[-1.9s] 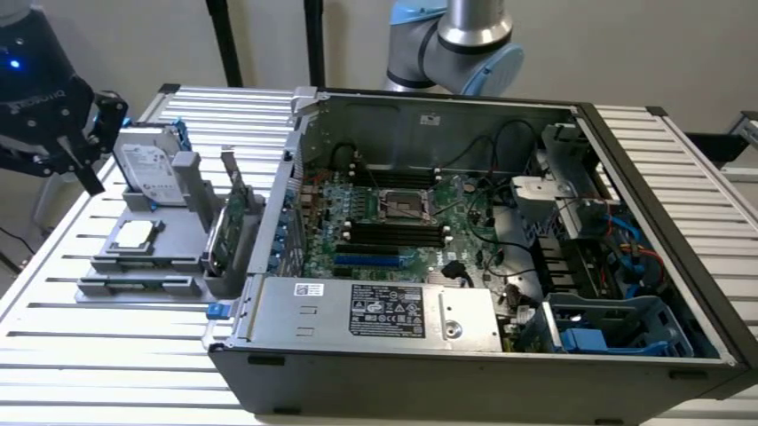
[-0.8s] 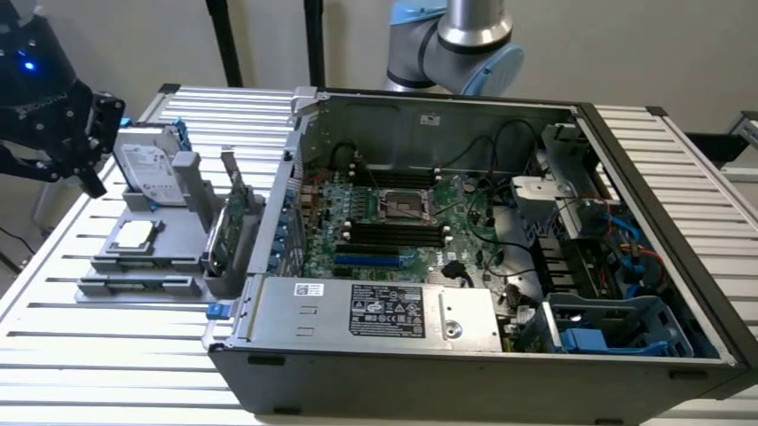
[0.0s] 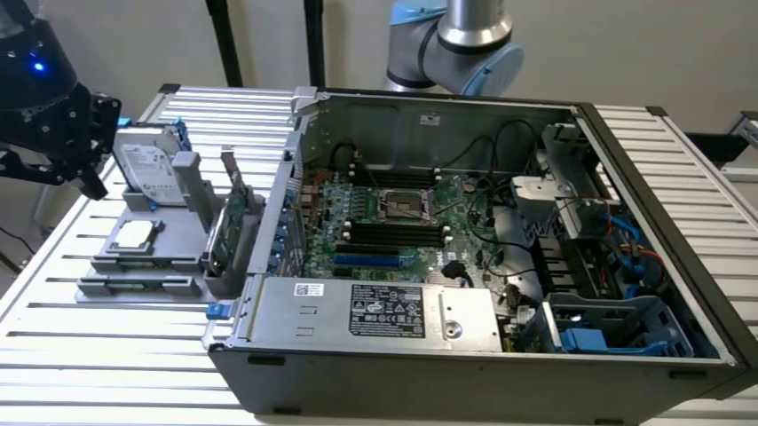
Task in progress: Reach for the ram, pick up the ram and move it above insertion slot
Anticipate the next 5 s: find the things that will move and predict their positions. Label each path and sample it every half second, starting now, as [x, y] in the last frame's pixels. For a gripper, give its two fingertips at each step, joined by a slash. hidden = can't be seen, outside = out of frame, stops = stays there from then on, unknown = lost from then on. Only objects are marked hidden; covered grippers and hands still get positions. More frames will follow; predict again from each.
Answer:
gripper: [98, 196]/[97, 196] [98, 197]/[98, 197] [99, 198]/[98, 199] [99, 200]/[99, 200] [99, 201]/[99, 201] [101, 201]/[101, 201] [111, 201]/[110, 202] [112, 205]/[107, 214] [115, 211]/[102, 233] [118, 213]/[103, 244] [121, 219]/[107, 249]

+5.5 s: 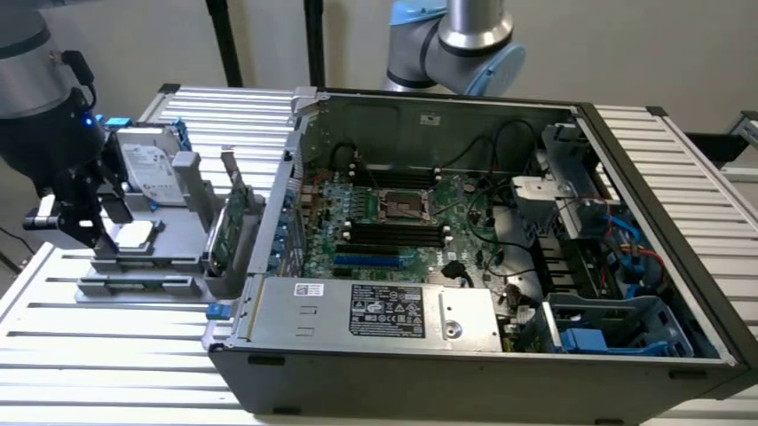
gripper: [124, 224]/[111, 254] [127, 229]/[115, 260] [130, 234]/[118, 264] [134, 239]/[121, 269] [137, 244]/[124, 274] [140, 248]/[127, 278] [143, 253]/[130, 283] [145, 258]/[132, 287] [147, 263]/[135, 293] [149, 268]/[137, 297] [150, 271]/[138, 301]

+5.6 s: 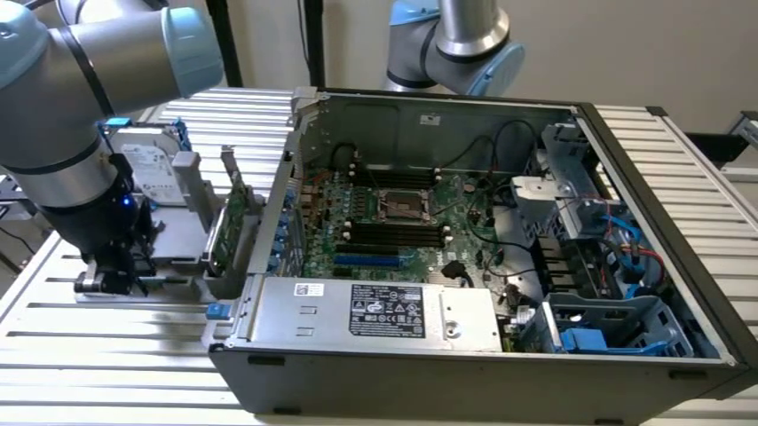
gripper: [149, 275]/[139, 299] [147, 282]/[143, 293] [147, 283]/[144, 290] [147, 282]/[144, 290] [147, 284]/[145, 288] [147, 283]/[145, 288] [143, 278]/[141, 282] stops

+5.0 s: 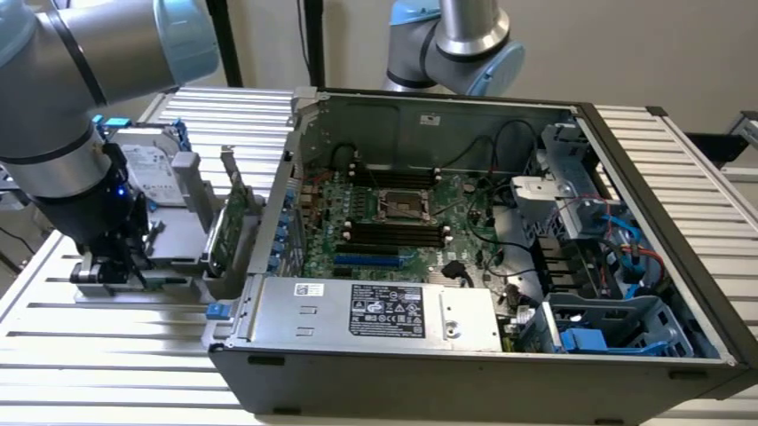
green RAM stick: [137, 284] [137, 284] [137, 284] [137, 284] [133, 278] [126, 267] [118, 257] [111, 246] [106, 233] [101, 220] [98, 212]
gripper: [143, 273]/[139, 283] [146, 274]/[140, 288] [148, 278]/[143, 292] [147, 284]/[146, 288] [143, 280]/[141, 282] [135, 270]/[134, 272] [128, 259]/[127, 262] [122, 247]/[121, 250] [118, 235]/[117, 238] [114, 222]/[113, 225] [115, 207]/[113, 210]

